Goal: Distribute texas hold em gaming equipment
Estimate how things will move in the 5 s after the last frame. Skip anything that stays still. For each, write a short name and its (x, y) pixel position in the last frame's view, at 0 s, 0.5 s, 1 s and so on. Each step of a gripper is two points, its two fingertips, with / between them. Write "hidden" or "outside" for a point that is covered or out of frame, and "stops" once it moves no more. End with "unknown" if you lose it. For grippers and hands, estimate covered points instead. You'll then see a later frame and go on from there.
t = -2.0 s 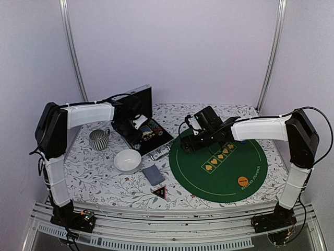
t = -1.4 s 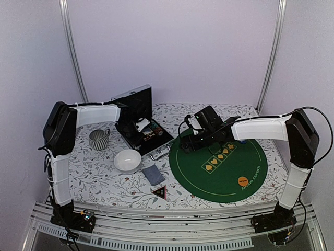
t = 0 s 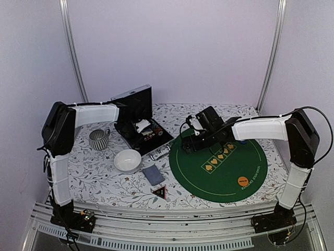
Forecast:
blue and white poker chip stack: hidden hidden hidden (143, 117) (155, 116) (156, 120) (156, 120) (162, 124) (159, 113) (157, 110) (156, 109)
robot's left gripper: (134, 142)/(139, 147) (135, 146)/(139, 150) (136, 142)/(138, 144) (149, 122)/(151, 125) (157, 119)/(158, 122) (158, 122)/(158, 126) (158, 122)/(158, 126) (161, 123)/(162, 124) (158, 113)/(160, 113) stops
robot's right gripper: (181, 148)/(198, 142) (182, 148)/(199, 143) (183, 149)/(200, 143) (179, 122)/(190, 116) (167, 132)/(167, 122) (160, 127)/(160, 116) (160, 124)/(160, 121) (175, 129)/(183, 110) (156, 128)/(162, 103) (153, 118)/(157, 99) (153, 117)/(156, 103)

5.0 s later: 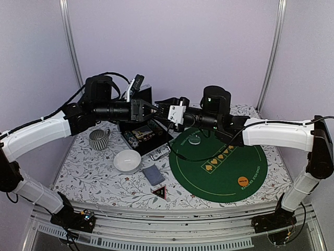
blue and white poker chip stack: (156, 109) (155, 109) hidden hidden hidden hidden (175, 130) hidden hidden hidden hidden
robot's left gripper: (159, 112)/(160, 111) (159, 112)/(160, 111) (159, 114)/(161, 113) (160, 115)/(163, 114) (157, 119)/(163, 117) (152, 118)/(162, 116) (133, 110)/(144, 108) (128, 111)/(140, 110) (120, 109)/(132, 109) (117, 110)/(129, 109) (116, 109)/(128, 109)
robot's right gripper: (153, 117)/(156, 103) (154, 116)/(157, 104) (155, 118)/(157, 106) (156, 120)/(158, 108) (156, 121)/(158, 110) (158, 128)/(161, 117) (171, 136)/(174, 127) (200, 141)/(207, 137) (225, 133)/(232, 132) (231, 130)/(237, 128) (230, 131)/(235, 130)

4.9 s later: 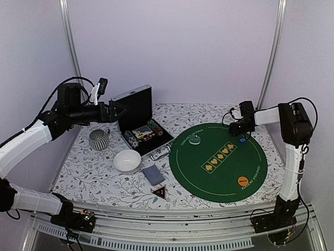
robot's left gripper: (116, 109)/(128, 109) (115, 110)/(127, 109) (112, 109)/(124, 109) (110, 104)/(122, 104) (108, 101)/(121, 101) (105, 98)/(118, 98) (104, 97)/(117, 97) (112, 107)/(123, 107) (129, 129)/(137, 134) (130, 142)/(135, 147) (128, 138)/(136, 144)
robot's right gripper: (230, 131)/(236, 130) (229, 132)/(235, 130) (230, 131)/(236, 130) (230, 131)/(236, 130) (230, 132)/(236, 130) (230, 132)/(237, 130) (226, 132)/(241, 129) (224, 105)/(239, 102) (210, 113)/(223, 107) stops

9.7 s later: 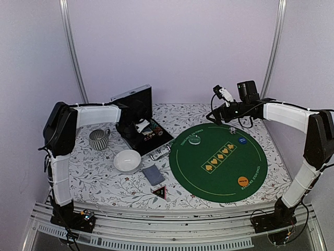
robot's left gripper: (132, 140)/(138, 146) (132, 140)/(138, 146) (131, 139)/(139, 146) (131, 139)/(138, 145) (133, 143)/(135, 145) (134, 118)/(137, 119) (136, 112)/(139, 112) (139, 111)/(141, 111) stops
robot's right gripper: (207, 117)/(219, 109) (207, 117)/(219, 109) (207, 118)/(219, 110) (207, 118)/(219, 110) (207, 119)/(219, 111) (203, 114)/(214, 105) (148, 133)/(158, 106) (136, 119)/(145, 96) (136, 119)/(142, 101) (137, 118)/(141, 106) (138, 117)/(141, 106)

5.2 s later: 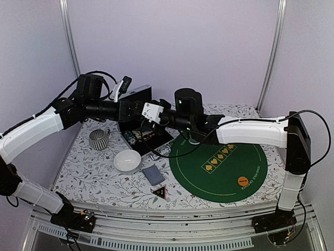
robot's left gripper: (141, 113)/(144, 113) (141, 113)/(146, 113) (133, 108)/(145, 109) (120, 106)/(134, 107) (115, 112)/(129, 116) (114, 114)/(128, 118) stops
robot's right gripper: (138, 117)/(141, 106) (139, 117)/(142, 106) (145, 119)/(149, 109) (186, 127)/(191, 120) (209, 166)/(217, 163) (215, 184)/(223, 182) (218, 192)/(227, 189) (218, 191)/(227, 189) (217, 190)/(226, 188) stops

